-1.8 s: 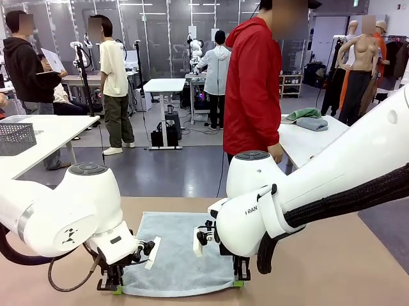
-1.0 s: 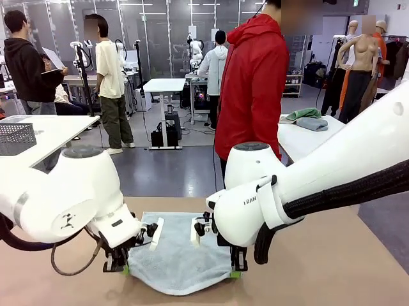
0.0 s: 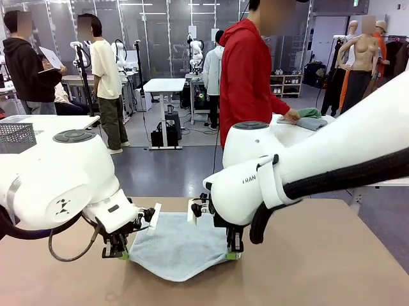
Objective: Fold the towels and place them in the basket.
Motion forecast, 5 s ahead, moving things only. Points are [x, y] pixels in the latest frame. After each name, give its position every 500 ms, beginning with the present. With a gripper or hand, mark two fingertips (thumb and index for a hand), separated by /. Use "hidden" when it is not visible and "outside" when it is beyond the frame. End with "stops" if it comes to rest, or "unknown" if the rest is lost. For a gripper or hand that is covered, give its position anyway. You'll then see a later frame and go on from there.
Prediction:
light blue towel: [182, 245] [184, 240] [186, 235] [187, 230] stops
grey-blue towel: [311, 124] hidden hidden hidden hidden hidden hidden hidden [305, 126] [312, 138] [309, 138]
hand on the right: [293, 120]/[299, 119] outside outside outside outside outside outside outside [304, 85]/[309, 84] outside outside
robot's left gripper: [124, 260]/[125, 258] [141, 235]/[141, 234] [145, 214]/[145, 212] [150, 211]/[150, 209] [145, 208]/[145, 207] [143, 210]/[143, 209] [144, 214]/[143, 205] [142, 207]/[142, 190] [133, 210]/[134, 196] [118, 205]/[124, 193] [114, 196]/[124, 184]
robot's right gripper: [230, 256]/[230, 258] [222, 227]/[222, 228] [223, 212]/[223, 213] [224, 207]/[224, 207] [229, 204]/[229, 204] [234, 207]/[234, 208] [232, 205]/[232, 211] [227, 193]/[227, 203] [238, 196]/[232, 203] [245, 206]/[232, 209] [248, 203]/[231, 205]

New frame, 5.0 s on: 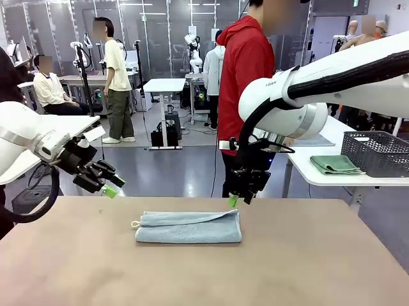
grey-blue towel: [309, 138] [307, 138] [307, 138] [307, 138] hidden hidden [298, 126] [300, 122] hidden hidden hidden
hand on the left: [293, 141]/[289, 146] outside outside outside outside outside [292, 122]/[294, 127] [289, 122]/[291, 128] [287, 124]/[288, 130] [285, 126]/[286, 133] outside
hand on the right: outside outside outside outside outside outside [288, 112]/[296, 111] [297, 109]/[305, 108] [300, 119]/[306, 117] outside outside
robot's left gripper: [114, 196]/[124, 184] [110, 190]/[120, 177] [108, 186]/[118, 172] stops
robot's right gripper: [248, 203]/[231, 205] [249, 198]/[223, 192] [250, 205]/[224, 199] [250, 206]/[224, 200] [247, 220]/[221, 215] [249, 219]/[224, 215] [249, 222]/[224, 218] [244, 224]/[225, 222] [242, 225]/[227, 224] [240, 226]/[230, 225] [236, 225]/[235, 225]

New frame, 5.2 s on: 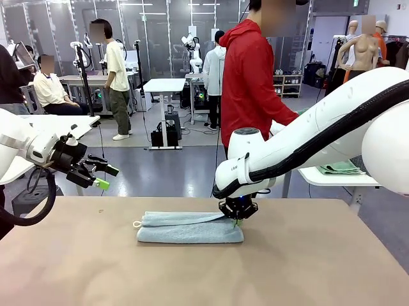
light blue towel: [190, 228] [204, 226] [209, 224] [204, 227] [196, 228] [190, 227] [187, 227] [183, 226] stops
grey-blue towel: hidden hidden [300, 142] [303, 144] hidden hidden hidden hidden [336, 159] stops
hand on the left: outside outside [307, 142]/[311, 146] outside [337, 154]/[335, 159] outside outside outside [261, 162]/[266, 168] outside [282, 182]/[279, 187]
robot's right gripper: [237, 225]/[236, 225] [251, 223]/[250, 223] [256, 202]/[255, 202] [226, 206]/[225, 206] [190, 214]/[189, 214] [170, 213]/[169, 213] [169, 210]/[165, 210] [176, 211]/[164, 208] [205, 209]/[192, 206] [220, 222]/[207, 217] [218, 223]/[201, 216]

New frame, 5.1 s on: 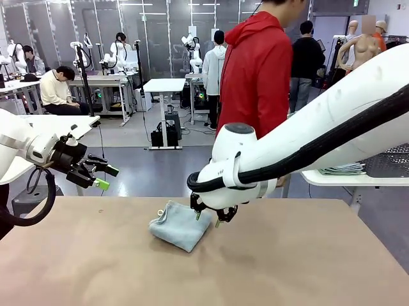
light blue towel: [182, 226] [182, 226] [182, 226] [182, 226] [182, 226] [182, 226] [182, 226] [181, 226] [187, 223] [220, 215] [261, 211]
green towel: hidden [304, 115] [304, 115] [303, 115] [304, 111] [302, 99] [296, 95] [274, 114] [252, 139] [238, 154] [233, 158]
hand on the left: [282, 182]/[279, 187] outside outside [270, 146]/[269, 152] [273, 141]/[272, 148] [278, 135]/[277, 142] [279, 131]/[277, 138] [267, 130]/[264, 136] [250, 118]/[249, 128] [241, 125]/[241, 132] [232, 129]/[231, 135]
hand on the right: outside outside [280, 108]/[284, 108] [290, 111]/[295, 110] [295, 107]/[301, 105] [295, 90]/[299, 87] [289, 80]/[294, 76] [273, 90]/[279, 87] [253, 110]/[256, 114] [241, 121]/[245, 127] [244, 130]/[246, 138]
robot's right gripper: [216, 225]/[199, 217] [213, 234]/[197, 225] [213, 235]/[197, 226] [213, 235]/[197, 226] [212, 234]/[196, 225] [203, 232]/[195, 227] [200, 228]/[200, 228] [202, 230]/[201, 230] [206, 227]/[205, 227] [241, 211]/[240, 210] [292, 201]/[291, 201]

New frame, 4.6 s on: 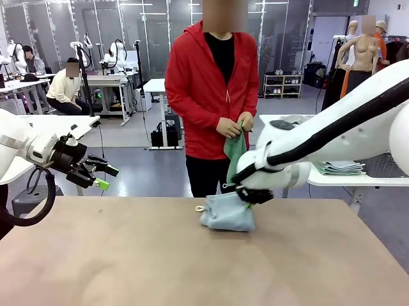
light blue towel: [228, 213] [270, 211] [289, 209] [294, 209] stops
green towel: [236, 156] [232, 158] [220, 167] [202, 181] [192, 189] [191, 193] [197, 198] [201, 196] [193, 153] [195, 261] [191, 258]
hand on the left: [240, 128]/[239, 134] [231, 129]/[229, 136] [209, 141]/[207, 147] [180, 160]/[176, 164] [159, 171]/[155, 175] [160, 174]/[157, 178] [167, 174]/[163, 178] [169, 168]/[166, 173] [150, 111]/[143, 120] [141, 214]/[137, 224] [143, 215]/[134, 221]
hand on the right: [240, 123]/[243, 129] [246, 132]/[246, 140] [237, 144]/[237, 151] [218, 157]/[220, 162] [208, 165]/[211, 168] [210, 167]/[213, 170] [219, 171]/[221, 175] [226, 164]/[226, 170] [242, 120]/[235, 128] [242, 211]/[238, 226] [235, 209]/[235, 223]
robot's right gripper: [251, 207]/[250, 207] [298, 202]/[297, 202] [313, 200]/[309, 199] [320, 195]/[311, 195] [333, 177]/[315, 173] [331, 187]/[313, 180] stops

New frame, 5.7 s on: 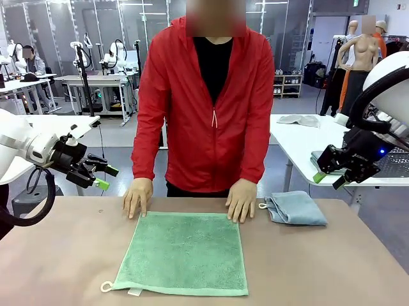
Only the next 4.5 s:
beige-grey towel: [298, 120] [298, 120] [298, 120] hidden hidden hidden hidden hidden hidden [283, 112]
hand on the left: [144, 215]/[131, 218] [201, 200]/[191, 204] [257, 185]/[252, 190] outside outside outside outside outside outside [305, 115]/[310, 124]
hand on the right: [227, 205]/[229, 219] outside outside outside outside outside outside outside outside [280, 81]/[285, 82]
robot's left gripper: [108, 187]/[117, 173] [109, 178]/[119, 163] [118, 159]/[129, 139] [110, 198]/[125, 175] [119, 224]/[133, 198] [118, 230]/[130, 202] [117, 230]/[129, 203] [116, 236]/[126, 208] [114, 263]/[124, 236] [119, 285]/[129, 256]
robot's right gripper: [333, 188]/[315, 181] [328, 184]/[311, 179] [293, 168]/[281, 176] [252, 192]/[250, 210] [236, 201]/[240, 219] [231, 200]/[234, 216] [230, 200]/[233, 217] [234, 209]/[237, 226] [246, 237]/[248, 256] [244, 254]/[244, 278]

